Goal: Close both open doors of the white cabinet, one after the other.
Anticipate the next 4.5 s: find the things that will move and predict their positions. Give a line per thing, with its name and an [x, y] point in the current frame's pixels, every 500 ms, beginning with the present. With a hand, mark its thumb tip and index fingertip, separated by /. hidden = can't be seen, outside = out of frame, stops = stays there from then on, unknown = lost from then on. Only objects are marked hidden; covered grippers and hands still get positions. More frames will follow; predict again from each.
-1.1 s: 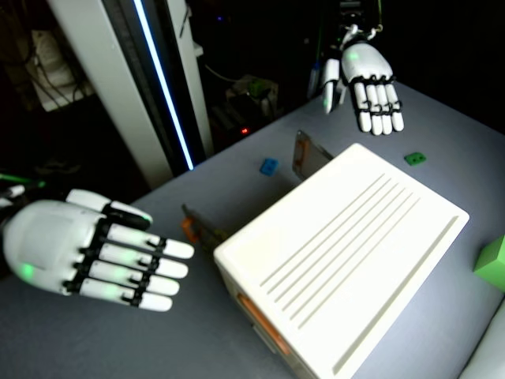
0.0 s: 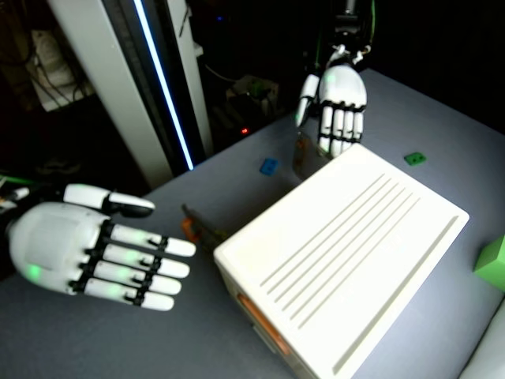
translucent cabinet door with orange handle: [312, 161] [305, 167] [302, 174] [301, 183] hidden hidden hidden hidden hidden hidden
translucent cabinet door with orange handle: [208, 234] [208, 234] [208, 234] [208, 234] [208, 234] [210, 233] [220, 228] [230, 222] [245, 222] hidden
left robot hand: [154, 208]/[195, 249] [152, 208]/[193, 251] [153, 208]/[195, 248] [154, 205]/[195, 248] [156, 199]/[197, 244] [159, 194]/[202, 230] [169, 186]/[213, 219] [179, 179]/[225, 208] [192, 173]/[240, 199] [202, 170]/[251, 195]
right robot hand: [297, 126]/[323, 155] [287, 129]/[308, 161] [281, 133]/[300, 165] [275, 136]/[290, 170] [275, 136]/[290, 170] [279, 131]/[297, 163] [295, 121]/[321, 149] [312, 112]/[345, 134] [319, 106]/[358, 125] [320, 104]/[361, 122]

